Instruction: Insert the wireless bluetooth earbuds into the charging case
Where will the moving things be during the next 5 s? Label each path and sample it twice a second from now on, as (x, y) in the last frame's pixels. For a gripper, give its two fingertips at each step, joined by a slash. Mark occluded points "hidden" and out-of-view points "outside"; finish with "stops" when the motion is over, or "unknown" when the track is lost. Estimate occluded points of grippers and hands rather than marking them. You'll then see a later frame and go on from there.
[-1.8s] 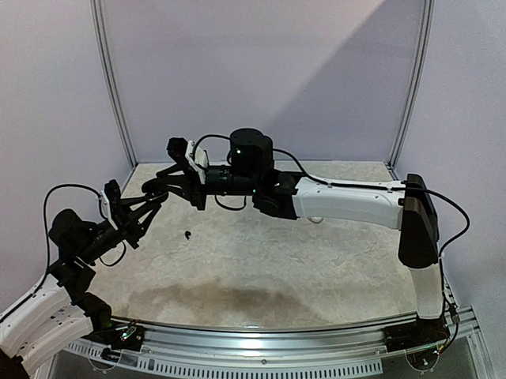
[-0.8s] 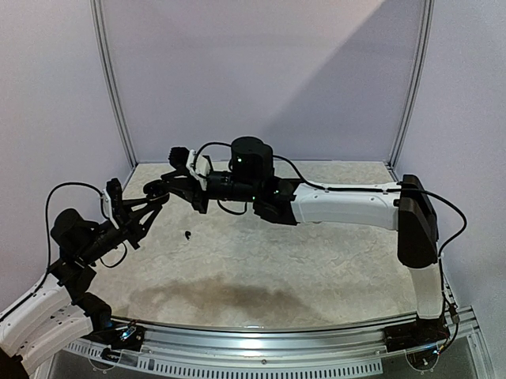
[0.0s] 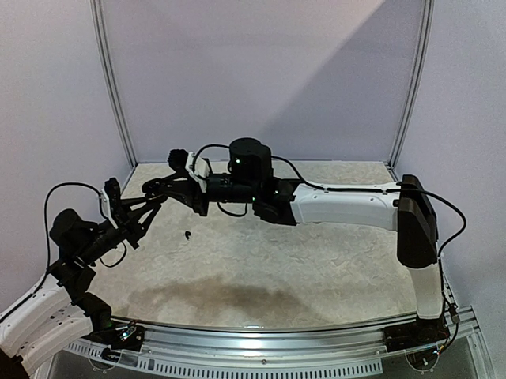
black charging case: (154, 189) (153, 189) (153, 188) (153, 187) (148, 185) (145, 184) stops
robot's left gripper: (155, 198)/(160, 204) (155, 198)/(159, 203) (155, 197)/(159, 203) (153, 196)/(157, 200) (145, 192)/(151, 195) stops
robot's right gripper: (161, 191)/(163, 182) (160, 188)/(162, 180) (158, 188)/(162, 175) (156, 191)/(163, 169) (168, 144)/(183, 133) (185, 232)/(200, 220) (176, 219)/(190, 207) (176, 229)/(189, 218) (184, 235)/(193, 226) (188, 237)/(191, 233) (194, 240)/(194, 240)

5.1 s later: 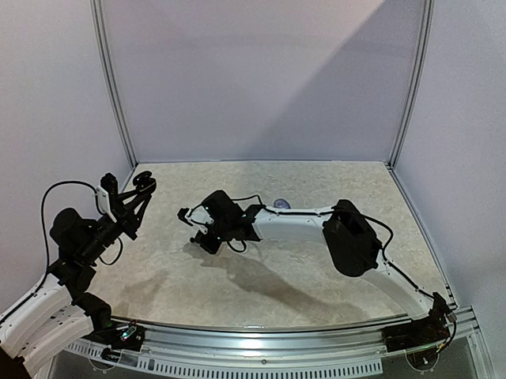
black earbud: (193, 240) (193, 243) (192, 243) (219, 257) (241, 268) (247, 272) (247, 272) hidden hidden hidden hidden
robot's right gripper: (196, 242)/(196, 241) (196, 245)/(199, 241) (197, 245)/(197, 244) (226, 258)/(226, 257) (255, 275)/(260, 267) (250, 274)/(253, 266) (251, 282)/(252, 274) (245, 274)/(246, 266) (239, 257)/(241, 248) (241, 271)/(242, 256) (238, 277)/(237, 265)

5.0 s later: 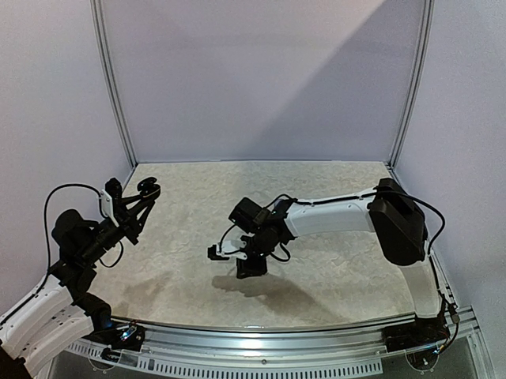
black earbud: hidden hidden hidden (251, 275) (251, 275) (250, 275) (249, 275) (251, 275) (251, 274) hidden (315, 242)
robot's right gripper: (239, 278)/(238, 266) (249, 281)/(249, 270) (246, 276)/(246, 264) (246, 259)/(248, 250) (255, 273)/(260, 265) (251, 276)/(257, 270) (245, 276)/(251, 270) (248, 276)/(254, 269) (250, 274)/(253, 270) (281, 253)/(284, 249) (311, 245)/(314, 239)

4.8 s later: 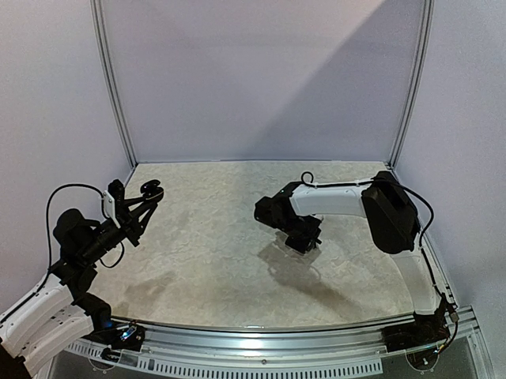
robot's right gripper: (311, 244)/(314, 240) (304, 248)/(310, 240) (292, 250)/(299, 242) (295, 247)/(306, 238) (296, 243)/(307, 235) (304, 225)/(308, 222) (305, 234)/(305, 234) (313, 241)/(313, 241) (320, 251)/(320, 251) (303, 231)/(303, 231) (308, 242)/(308, 242)

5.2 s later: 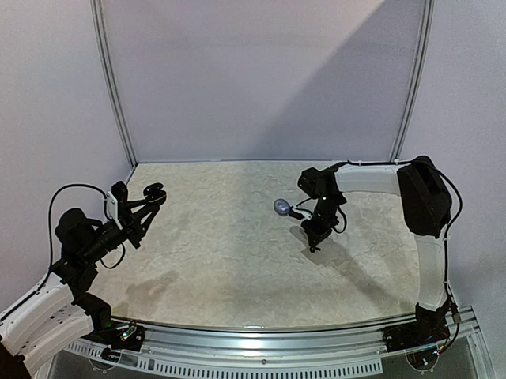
black earbud: (314, 249) (313, 251) (310, 251) (309, 251) (309, 251) (309, 251) (308, 251) (330, 244) (334, 242) (327, 244) (322, 246)
robot's right gripper: (313, 245)/(313, 245) (317, 253)/(317, 253) (310, 245)/(310, 245) (304, 244)/(312, 240) (308, 249)/(314, 246) (306, 249)/(311, 248) (306, 251)/(310, 250) (329, 241)/(333, 239) (331, 243)/(334, 239) (322, 246)/(327, 240) (314, 248)/(321, 243)

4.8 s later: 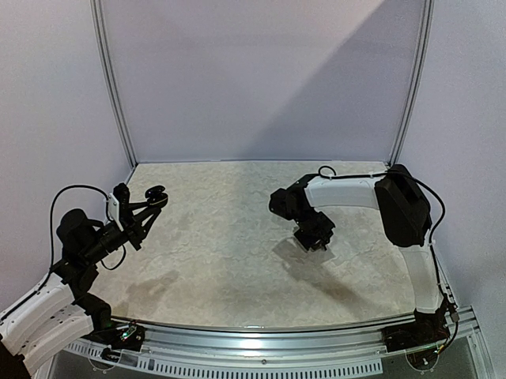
black earbud: (323, 246) (321, 246) (320, 246) (320, 246) (320, 247) (321, 249) (320, 252) (319, 253) (319, 253) (321, 256) (320, 258)
robot's right gripper: (318, 247)/(325, 242) (310, 248)/(317, 243) (307, 244)/(312, 240) (317, 236)/(317, 236) (321, 243)/(321, 243) (319, 246)/(319, 246) (318, 252)/(318, 252) (307, 235)/(307, 235) (311, 248)/(311, 248) (325, 249)/(325, 249) (326, 261)/(326, 261)

